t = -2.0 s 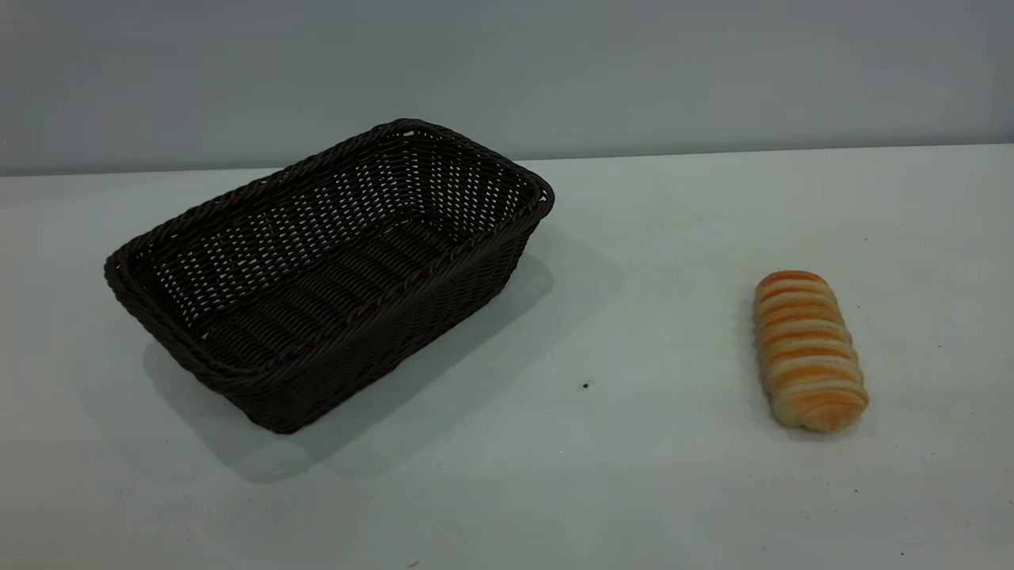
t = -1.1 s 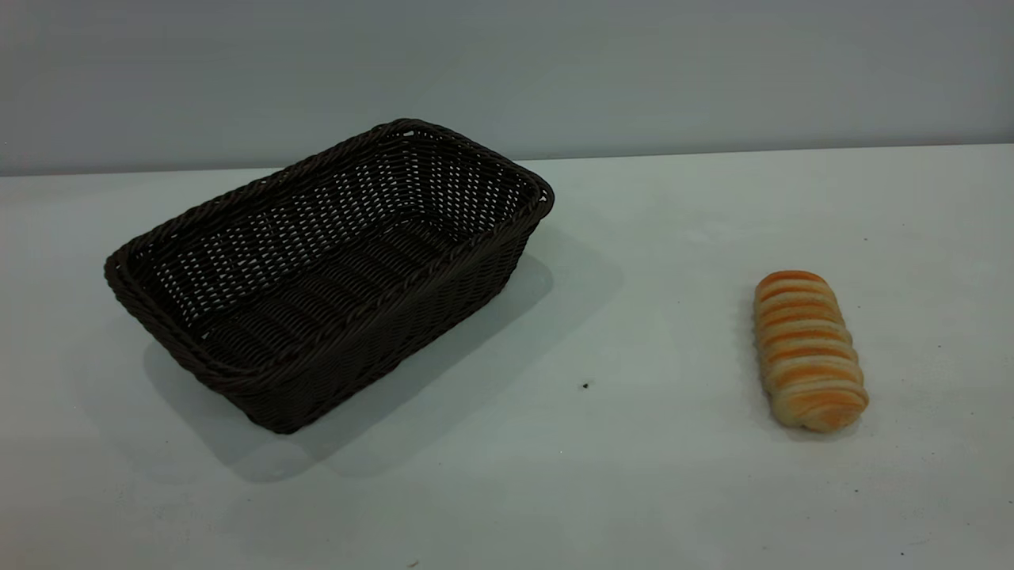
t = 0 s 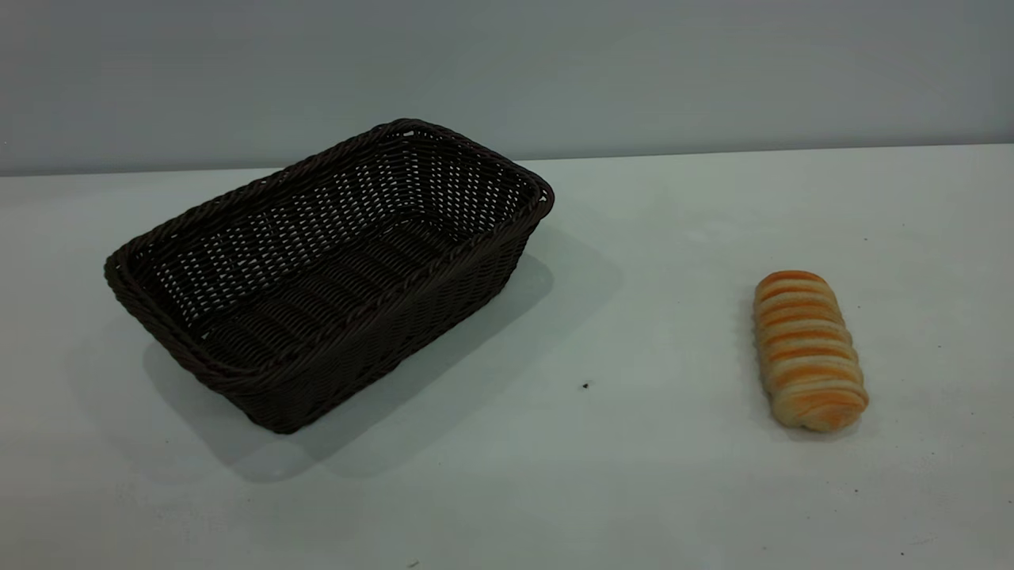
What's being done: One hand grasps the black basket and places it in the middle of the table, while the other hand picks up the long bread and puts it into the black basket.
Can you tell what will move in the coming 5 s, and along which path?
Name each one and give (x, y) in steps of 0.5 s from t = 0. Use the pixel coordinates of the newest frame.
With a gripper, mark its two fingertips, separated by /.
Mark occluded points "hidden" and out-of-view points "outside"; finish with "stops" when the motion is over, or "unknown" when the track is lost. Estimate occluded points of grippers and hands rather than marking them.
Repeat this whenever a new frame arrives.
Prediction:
black wicker basket: (330, 274) (330, 274) (330, 274) (330, 274) (330, 274) (350, 266) (442, 281) (514, 317) (493, 324) (493, 341) (492, 342)
robot's left gripper: outside outside outside (80, 302)/(152, 266) (137, 328)/(203, 294) (171, 350)/(227, 320) (219, 303)/(235, 294) (301, 301)/(318, 295) (289, 304)/(306, 299) (259, 330)/(333, 308) (244, 327)/(319, 308)
robot's right gripper: outside outside outside outside outside outside outside outside outside outside (942, 247)/outside

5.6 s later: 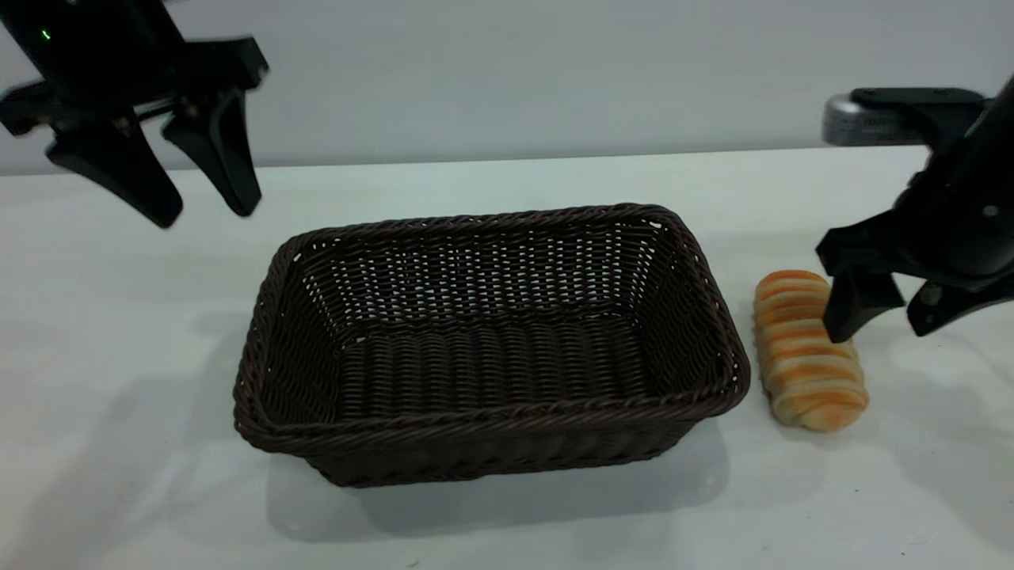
long striped bread: (810, 350) (810, 350) (813, 356) (870, 205) (789, 227) (670, 305) (600, 347) (586, 355) stops
robot's left gripper: (178, 217)/(257, 207) (145, 142)/(229, 129) (122, 100)/(208, 84) (113, 83)/(201, 66) (91, 44)/(180, 28) outside outside outside outside outside outside
robot's right gripper: (840, 326)/(915, 321) (778, 334)/(842, 333) (807, 358)/(813, 357) (887, 217)/(890, 216) (698, 149)/(701, 149) (586, 246)/(602, 241) (581, 164)/(626, 148) outside outside outside outside

